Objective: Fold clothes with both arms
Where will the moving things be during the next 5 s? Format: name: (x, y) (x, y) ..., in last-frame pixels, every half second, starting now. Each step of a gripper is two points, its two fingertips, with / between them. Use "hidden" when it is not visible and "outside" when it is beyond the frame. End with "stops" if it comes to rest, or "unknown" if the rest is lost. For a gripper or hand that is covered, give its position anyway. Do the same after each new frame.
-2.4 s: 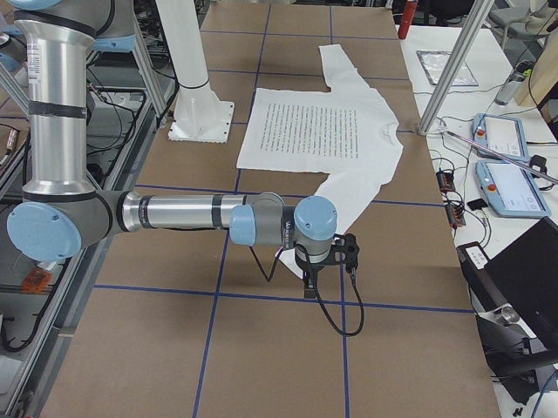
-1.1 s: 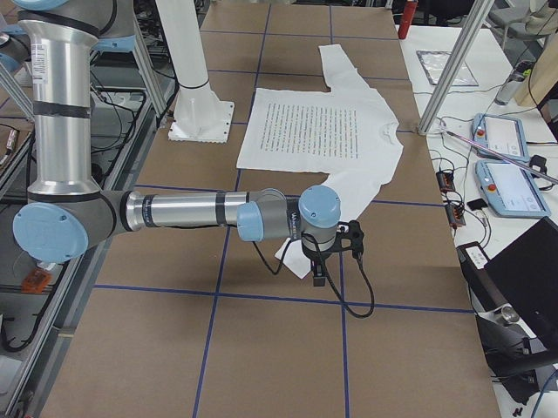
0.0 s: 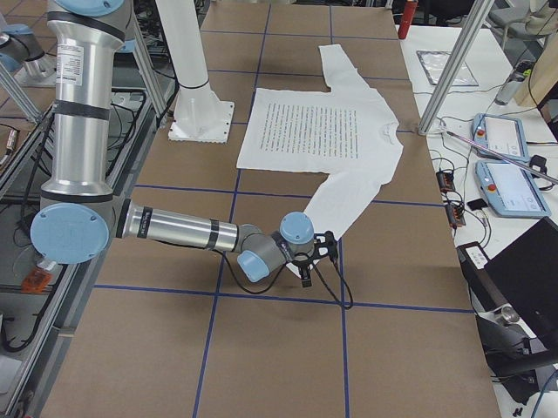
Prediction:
white long-sleeve shirt: (330, 146) (330, 146) (330, 146) (330, 146) (330, 146) (330, 145) (329, 140) (328, 134) (327, 129) stops
robot's right gripper: (302, 255)/(307, 280) (298, 255)/(304, 279) (296, 258)/(300, 279) (295, 261)/(299, 279) (302, 262)/(303, 269) (306, 257)/(306, 258) (315, 210)/(315, 210) (342, 143)/(342, 144) (355, 86)/(355, 86) (346, 74)/(346, 74) (341, 86)/(341, 86)

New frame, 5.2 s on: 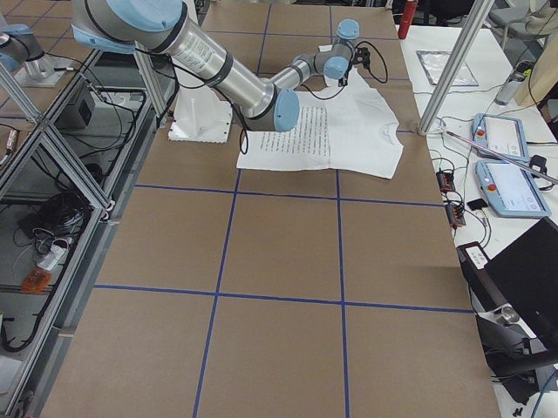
robot's left gripper: outside outside outside outside (323, 10)/(324, 18) (327, 25)/(327, 33) (331, 35)/(331, 43) (331, 38)/(331, 46) (331, 41)/(331, 49) stops
robot's right gripper: (340, 86)/(340, 86) (339, 85)/(339, 86) (338, 73)/(341, 86) (337, 71)/(340, 85) (340, 90)/(343, 104) (337, 118)/(343, 133) (333, 134)/(340, 150) stops

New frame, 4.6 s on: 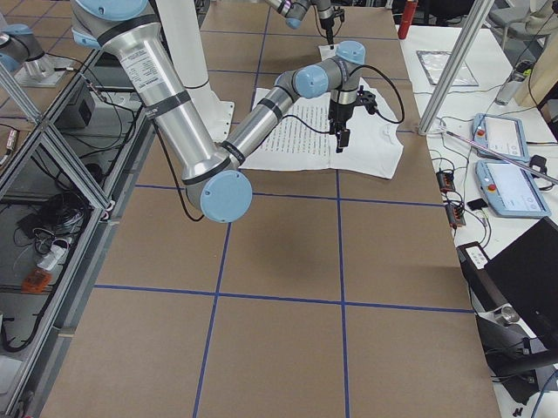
robot's left gripper: (331, 43)/(331, 48) (330, 44)/(330, 48) (330, 46)/(330, 47) (331, 45)/(331, 46) (342, 42)/(342, 43) (354, 43)/(354, 43) (353, 42)/(353, 42) (337, 58)/(337, 58) (335, 101)/(335, 101) (323, 126)/(323, 126) (312, 133)/(312, 133)
robot's right gripper: (332, 136)/(339, 152) (331, 134)/(338, 151) (331, 134)/(338, 150) (331, 135)/(338, 152) (321, 148)/(327, 165) (308, 171)/(313, 190) (304, 186)/(309, 205) stops

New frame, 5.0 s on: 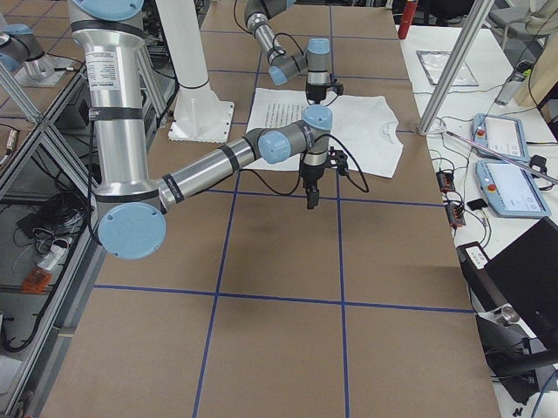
robot's left gripper: (312, 133)/(312, 133) (310, 134)/(311, 136) (309, 127)/(310, 132) (303, 105)/(303, 111) (298, 77)/(296, 83) (296, 66)/(293, 73) stops
robot's right gripper: (306, 188)/(310, 208) (307, 191)/(311, 210) (307, 186)/(312, 206) (305, 172)/(307, 192) (283, 156)/(283, 174) (259, 149)/(257, 166) (246, 154)/(244, 169) (244, 159)/(242, 172) (242, 162)/(241, 171) (241, 163)/(240, 170) (241, 164)/(241, 165)

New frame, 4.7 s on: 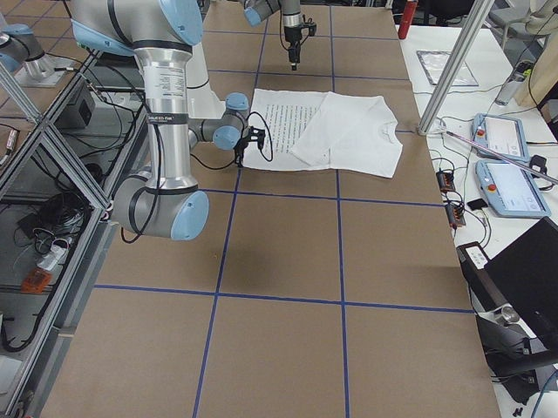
robot's left gripper: (297, 64)/(294, 71) (297, 64)/(294, 71) (284, 63)/(283, 70) (263, 75)/(264, 84) (260, 83)/(261, 91) (258, 86)/(258, 94) (257, 87)/(258, 94) (257, 88)/(258, 94) (257, 91)/(257, 93) (256, 92)/(256, 92) (252, 80)/(252, 81)
robot's right gripper: (241, 166)/(241, 167) (241, 159)/(241, 160) (247, 152)/(246, 153) (249, 150)/(249, 151) (251, 149)/(251, 150) (252, 148)/(252, 149) (252, 148)/(252, 149) (253, 148)/(252, 149) (254, 148)/(253, 149) (254, 148)/(254, 148) (254, 143)/(254, 144)

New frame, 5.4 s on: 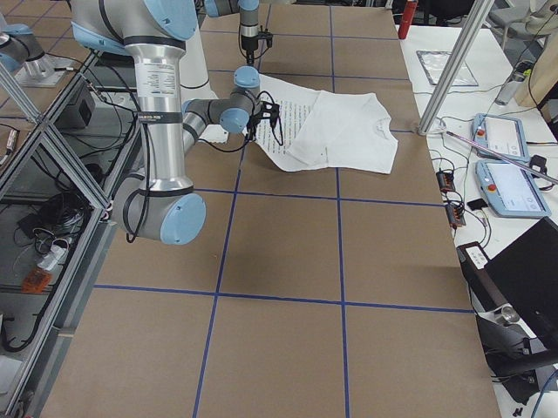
white long-sleeve shirt: (319, 126) (314, 123) (308, 120) (307, 119) (314, 121) (315, 121) (320, 121) (323, 121) stops
robot's left gripper: (249, 71)/(249, 72) (238, 58)/(238, 58) (230, 53)/(230, 54) (249, 53)/(249, 54) (274, 50)/(274, 51) (287, 56)/(287, 57) (312, 56)/(312, 56) (321, 57)/(321, 57) (328, 64)/(328, 64) (335, 73)/(335, 73) (339, 78)/(339, 78)
robot's right gripper: (251, 133)/(251, 134) (239, 118)/(239, 119) (237, 115)/(236, 116) (262, 116)/(261, 117) (289, 122)/(288, 123) (298, 123)/(298, 124) (304, 125)/(304, 126) (318, 125)/(318, 126) (330, 129)/(330, 130) (340, 134)/(340, 135) (345, 138)/(345, 139)

